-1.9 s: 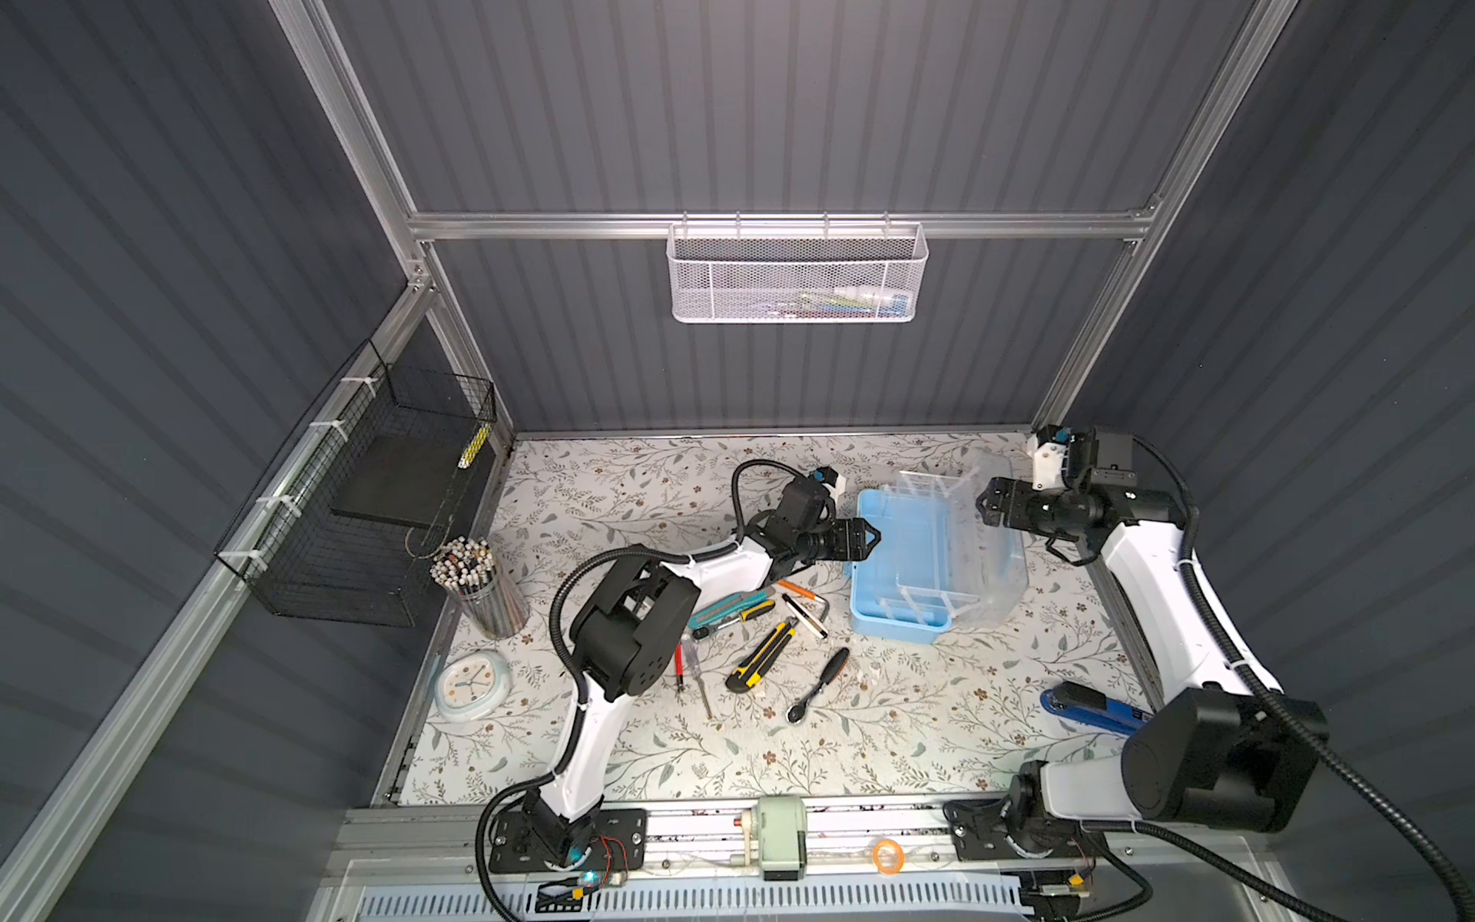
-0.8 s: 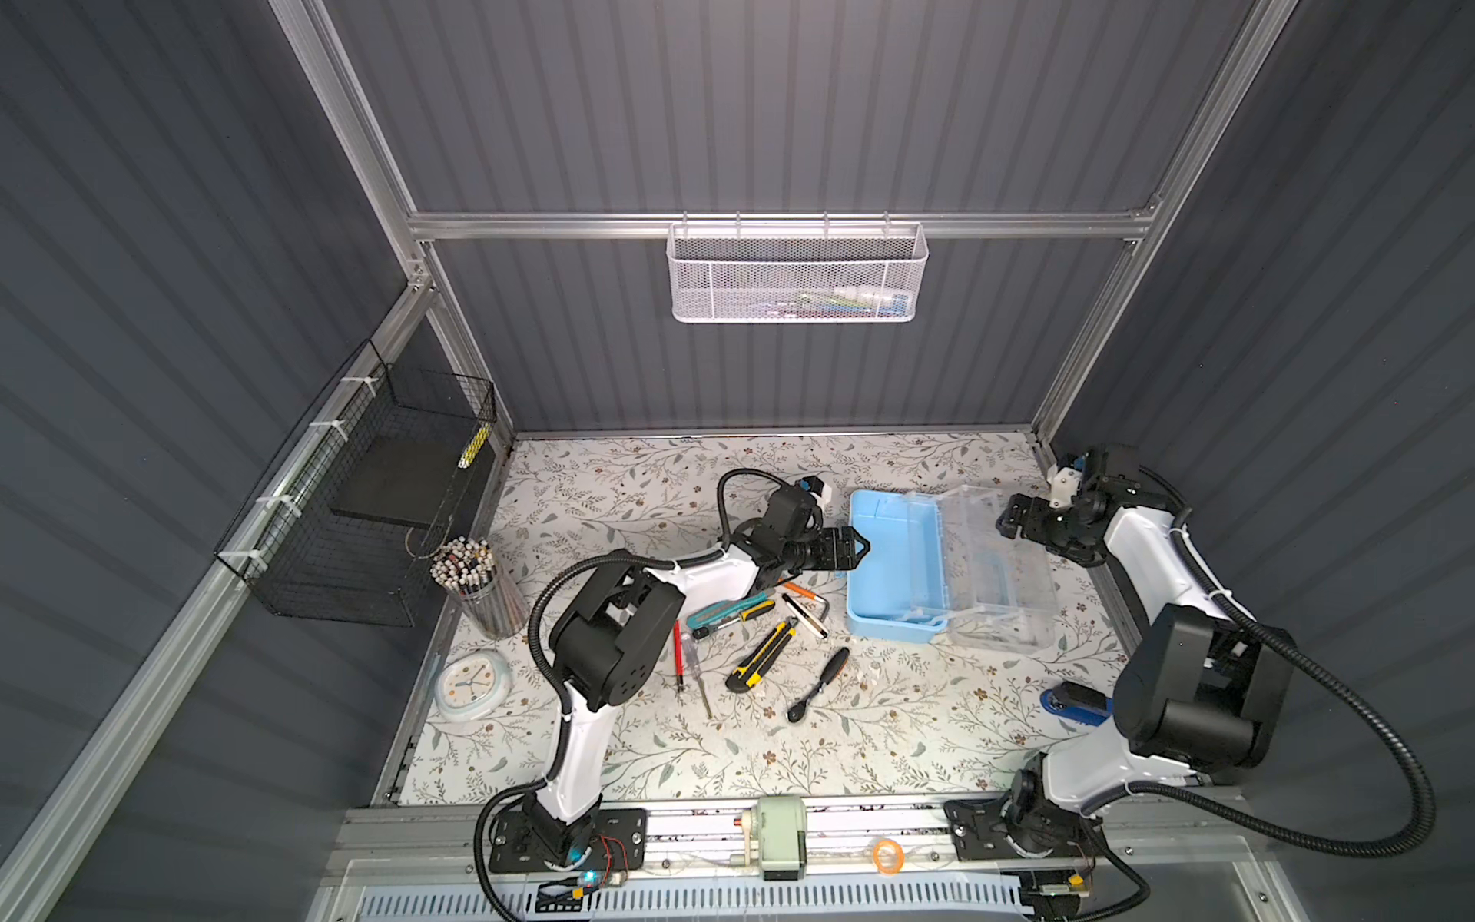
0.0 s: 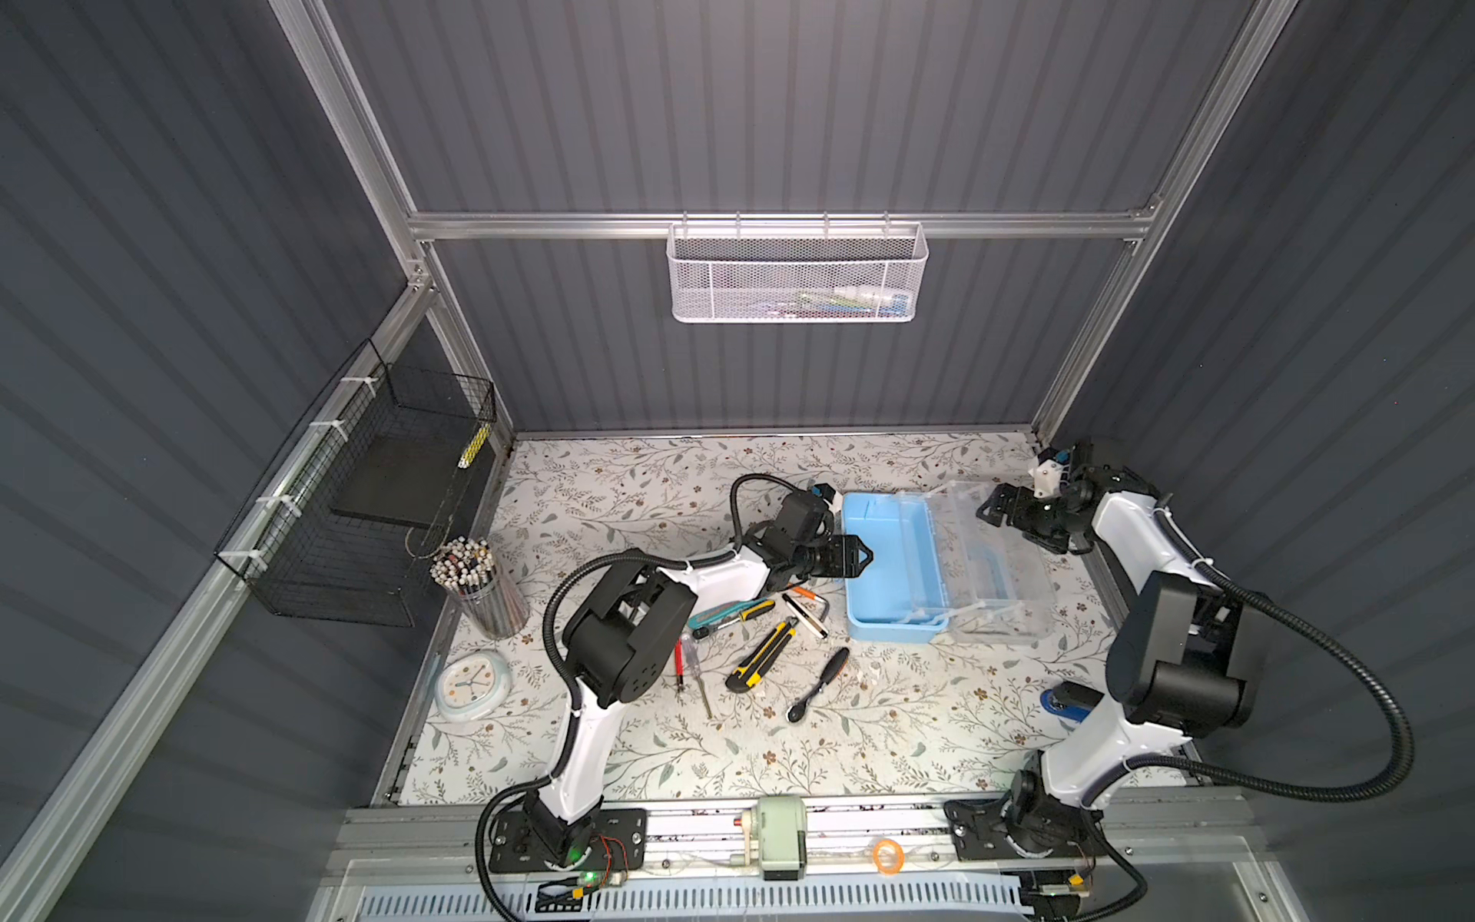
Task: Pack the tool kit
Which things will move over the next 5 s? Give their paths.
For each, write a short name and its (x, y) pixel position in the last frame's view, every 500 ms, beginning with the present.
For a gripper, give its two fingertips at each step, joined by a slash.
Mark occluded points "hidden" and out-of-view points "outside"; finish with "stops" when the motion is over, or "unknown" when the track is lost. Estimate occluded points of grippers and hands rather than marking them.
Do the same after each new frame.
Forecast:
left gripper: (871, 549)/(860, 576) (881, 554)/(870, 581) (870, 556)/(860, 586) (824, 554)/(816, 586) (782, 556)/(776, 588) (752, 561)/(747, 593) (723, 566)/(718, 598) stops
right gripper: (984, 500)/(984, 523) (987, 482)/(989, 507) (989, 475)/(992, 502) (926, 520)/(941, 552) (871, 581)/(892, 611) (848, 631)/(870, 653) (825, 681)/(848, 695) (819, 693)/(834, 701) stops

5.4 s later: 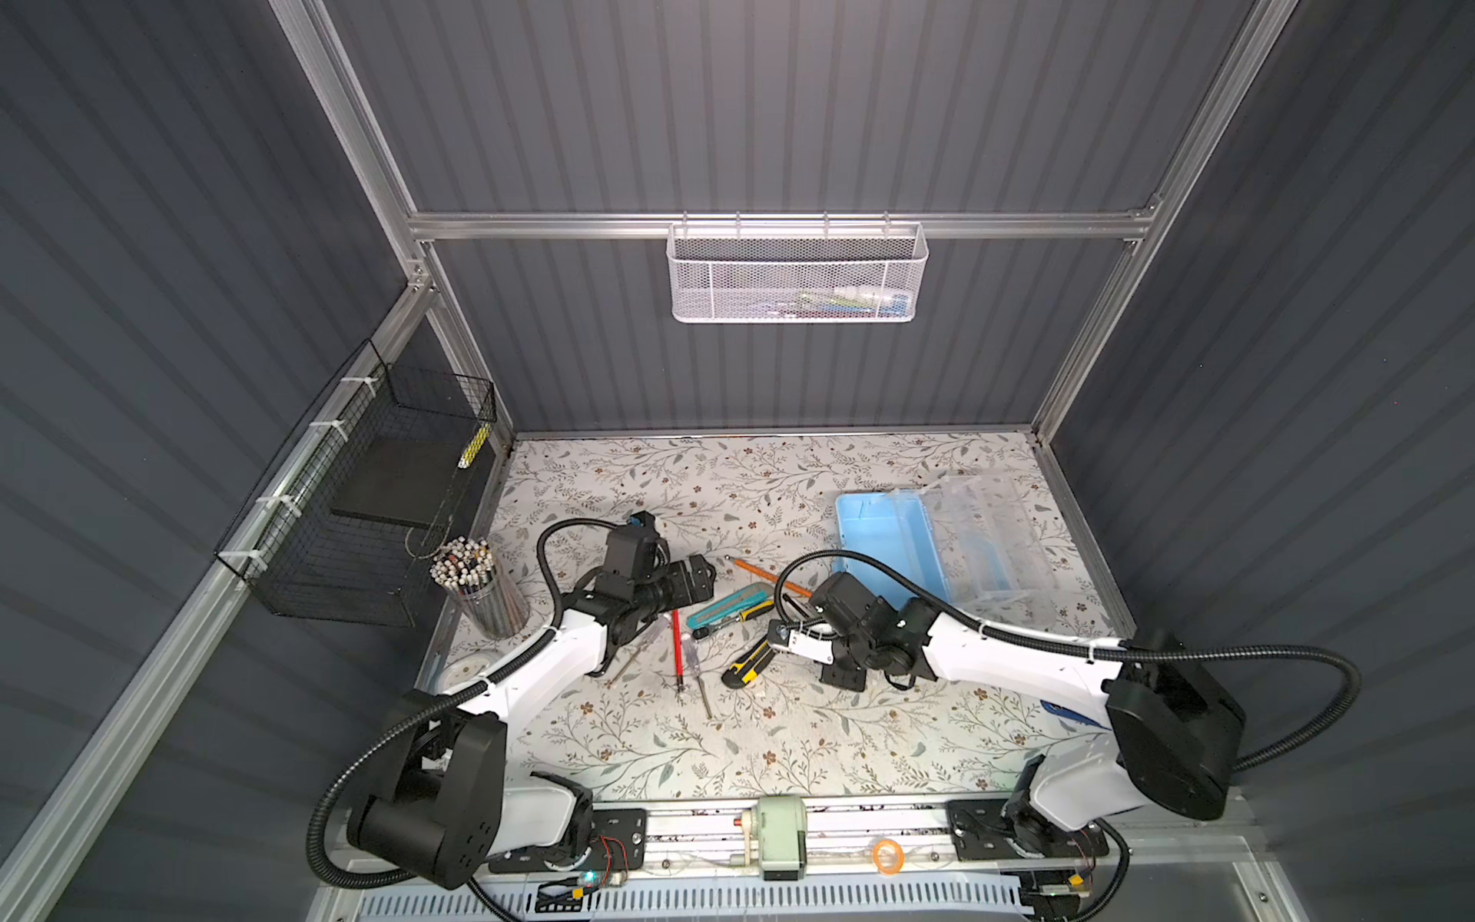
left gripper: (712, 562)/(710, 597) (715, 567)/(710, 600) (716, 569)/(711, 602) (717, 572)/(712, 604) (718, 573)/(714, 605) (719, 574)/(714, 606) (721, 577)/(716, 610) (724, 584)/(718, 616) (735, 595)/(725, 628) (741, 605)/(728, 636) (744, 606)/(730, 636)
right gripper: (825, 678)/(839, 687) (859, 630)/(873, 639) (926, 584)/(940, 590) (993, 537)/(1007, 542) (1003, 542)/(1017, 545) (1003, 542)/(1020, 545) (990, 534)/(1009, 547) (976, 523)/(988, 548) (969, 516)/(976, 549) stops

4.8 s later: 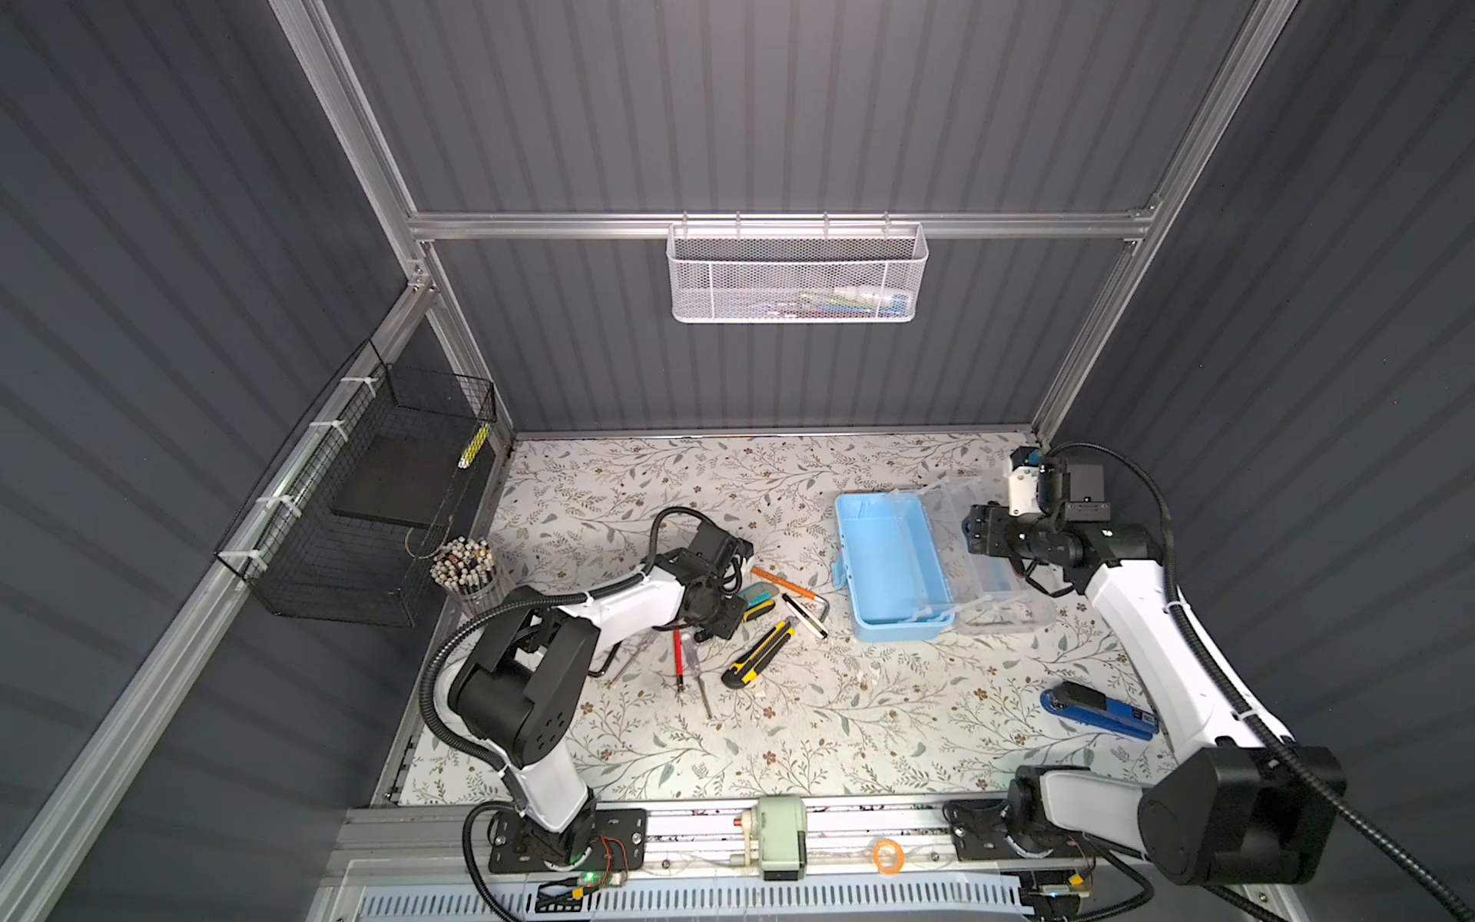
yellow and black handled ratchet: (735, 620) (735, 620) (735, 620) (737, 621) (742, 624) (753, 604) (774, 576) (804, 556) (818, 551) (867, 532) (1003, 528)
left gripper: (742, 609)/(728, 638) (747, 602)/(733, 632) (749, 615)/(735, 644) (752, 620)/(738, 645) (755, 625)/(743, 643) (758, 610)/(749, 625) (778, 584)/(768, 600) (811, 560)/(800, 576) (821, 556)/(811, 574) (839, 549)/(823, 583) (797, 565)/(786, 599)
right gripper: (966, 521)/(973, 553) (966, 523)/(973, 556) (966, 526)/(973, 558) (966, 526)/(973, 558) (966, 526)/(973, 558) (930, 526)/(940, 558) (872, 529)/(885, 560) (814, 537)/(830, 565) (814, 532)/(825, 549) (867, 509)/(876, 526) (996, 505)/(1007, 514)

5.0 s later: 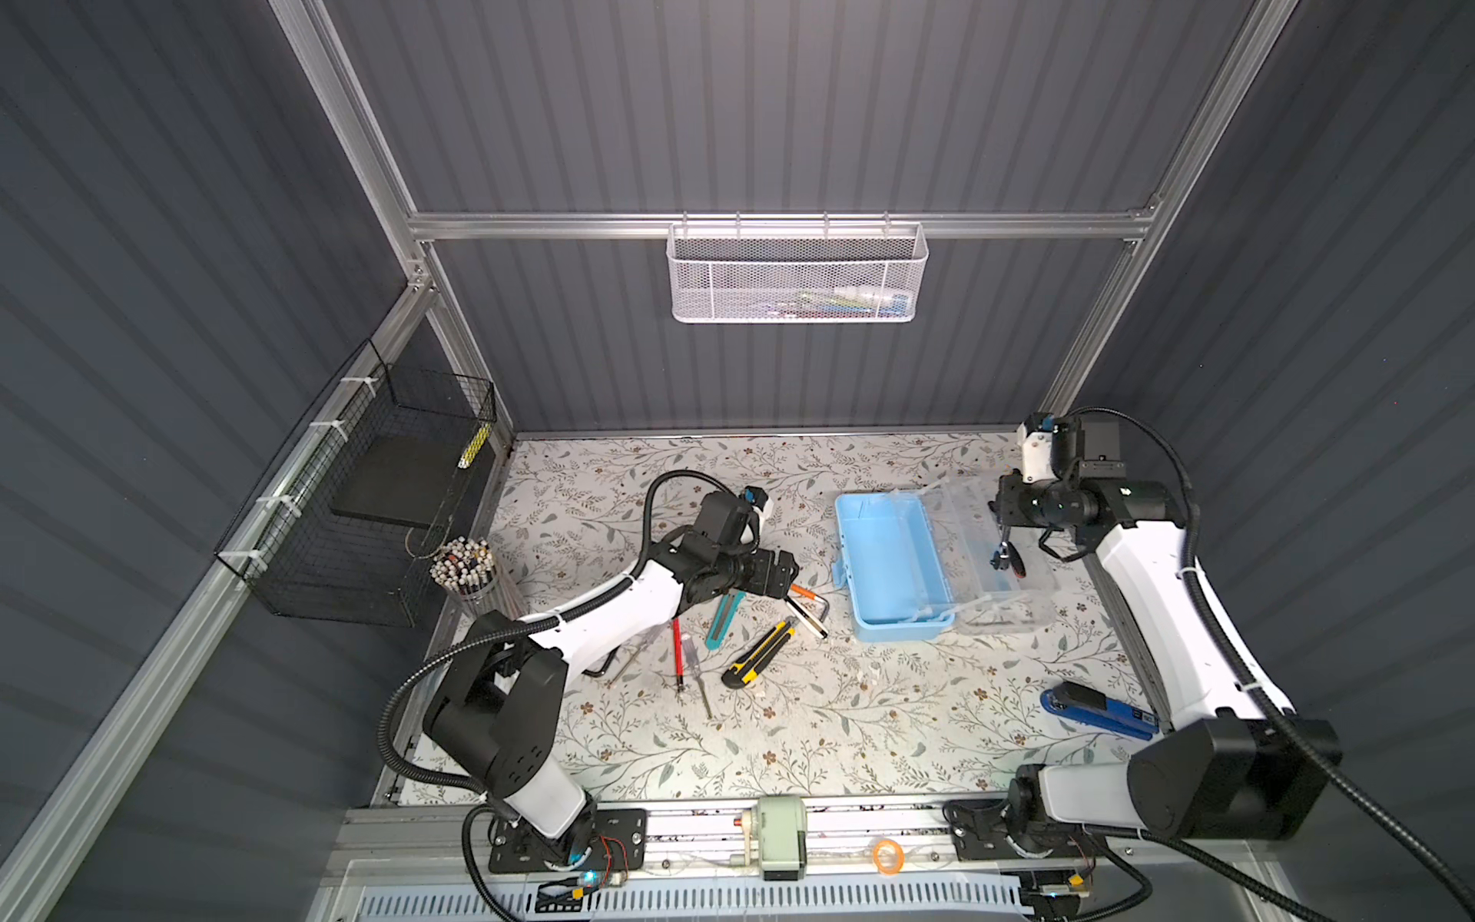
yellow and black handled ratchet: (1003, 528) (1029, 532) (1032, 537) (1028, 542) (1026, 542) (1026, 542) (1026, 542) (1026, 542) (1026, 542) (1026, 542) hidden
clear-handled screwdriver: (698, 678) (698, 678) (698, 678) (698, 678) (698, 678) (698, 678) (698, 678) (698, 678) (699, 674) (701, 666) (748, 599)
left gripper: (797, 565)/(786, 599) (790, 572)/(778, 607) (786, 576)/(775, 611) (784, 579)/(772, 613) (775, 591)/(763, 625) (756, 613)/(744, 648) (728, 632)/(714, 657) (715, 655)/(695, 668) (711, 657)/(696, 666) (710, 652)/(696, 659) (758, 587)/(748, 599)
right gripper: (996, 505)/(1007, 514) (1017, 511)/(1030, 516) (1012, 516)/(1032, 519) (1000, 521)/(1028, 523) (985, 493)/(995, 520) (973, 505)/(980, 537) (967, 508)/(974, 540) (966, 509)/(973, 542) (959, 511)/(967, 543) (943, 516)/(954, 546) (860, 530)/(879, 559)

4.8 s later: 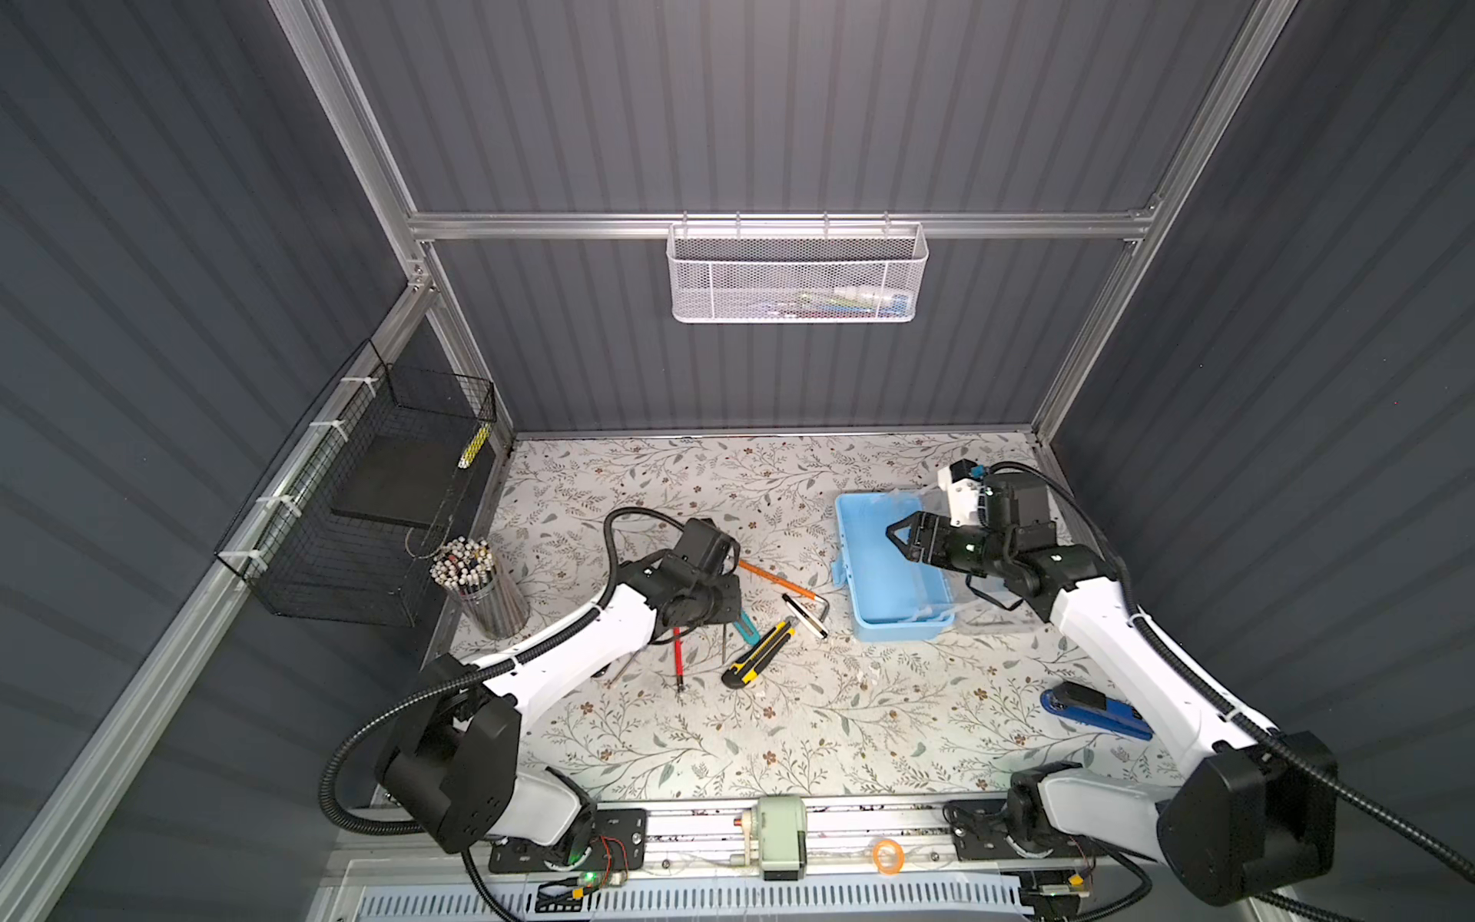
clear-handled screwdriver: (726, 618) (781, 572) (800, 569) (810, 568) (840, 560) (946, 535) (972, 548) (980, 532) (984, 543) (980, 554) (980, 556)
left gripper: (735, 606)/(724, 618) (793, 558)/(784, 572) (811, 553)/(802, 567) (818, 553)/(809, 570) (832, 550)/(818, 579) (798, 553)/(790, 587) (747, 563)/(742, 597) (736, 568)/(731, 605) (733, 575)/(729, 610) (709, 584)/(704, 616) (688, 615)/(673, 636)
right gripper: (887, 528)/(906, 558) (818, 532)/(839, 560) (802, 535)/(823, 560) (807, 536)/(821, 554) (835, 525)/(847, 538) (940, 494)/(951, 509) (963, 514)/(974, 522) (973, 500)/(985, 505) (973, 508)/(986, 513) (963, 514)/(985, 526) (957, 497)/(973, 519)

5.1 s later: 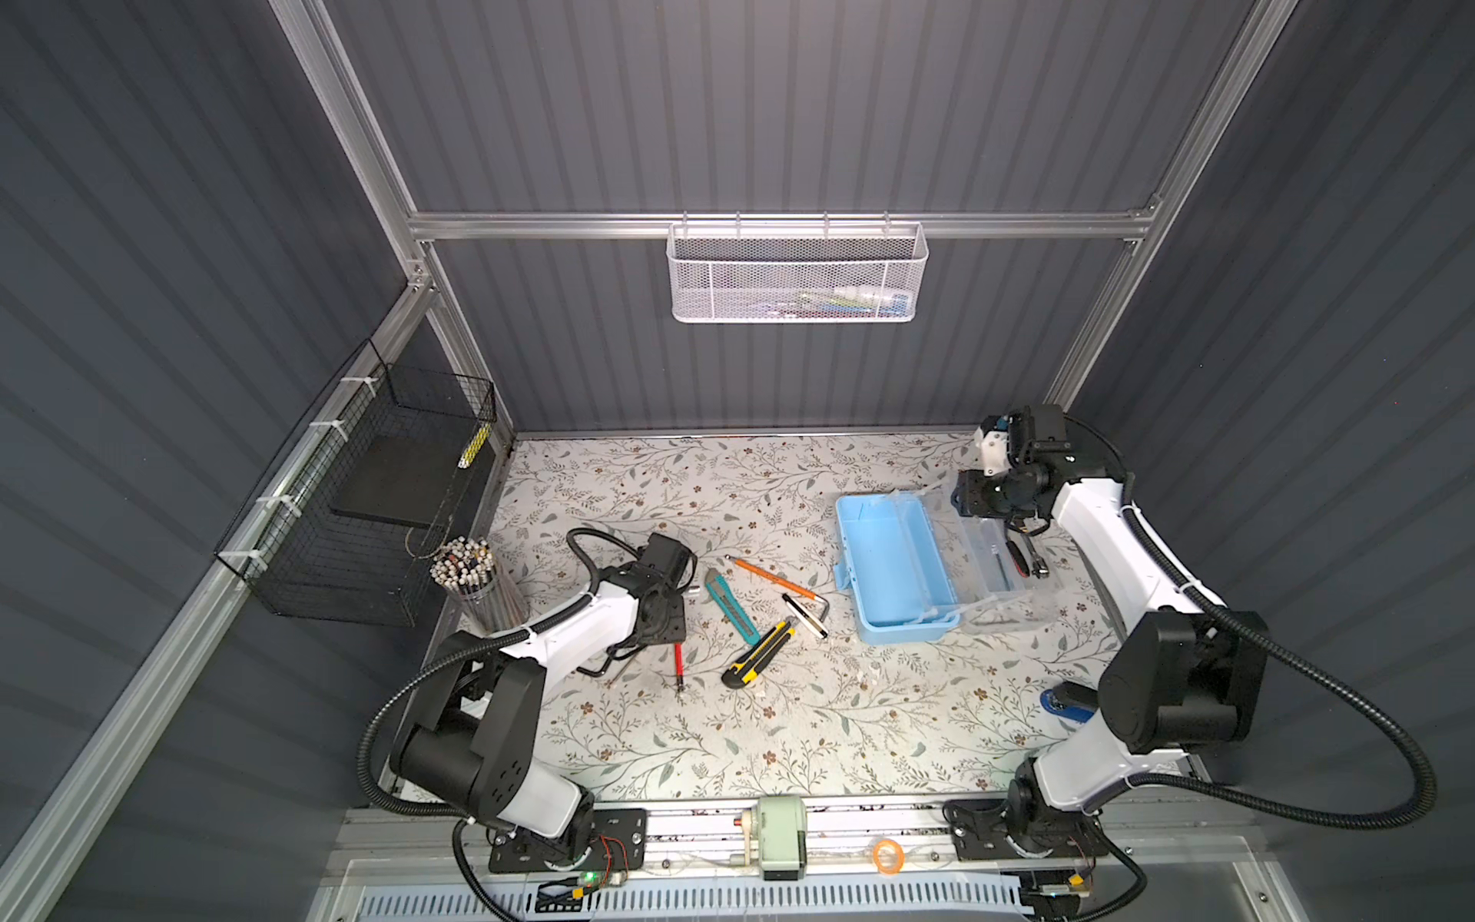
thin clear-handled screwdriver: (636, 652) (648, 657) (659, 657) (684, 627) (743, 588) (784, 571) (795, 569) (809, 571) (811, 570) (869, 559) (941, 545)
left gripper: (685, 622)/(666, 641) (673, 638)/(657, 645) (668, 638)/(657, 643) (696, 607)/(684, 616) (757, 568)/(746, 581) (797, 549)/(788, 565) (809, 549)/(800, 565) (819, 549)/(809, 565) (824, 547)/(809, 578) (819, 551)/(803, 586) (811, 557)/(796, 592)
right gripper: (956, 493)/(970, 516) (954, 500)/(968, 523) (954, 493)/(968, 519) (917, 501)/(935, 529) (861, 515)/(882, 542) (826, 525)/(849, 550) (807, 528)/(830, 553) (803, 530)/(820, 549) (806, 532)/(818, 547) (862, 523)/(874, 534) (931, 510)/(944, 519)

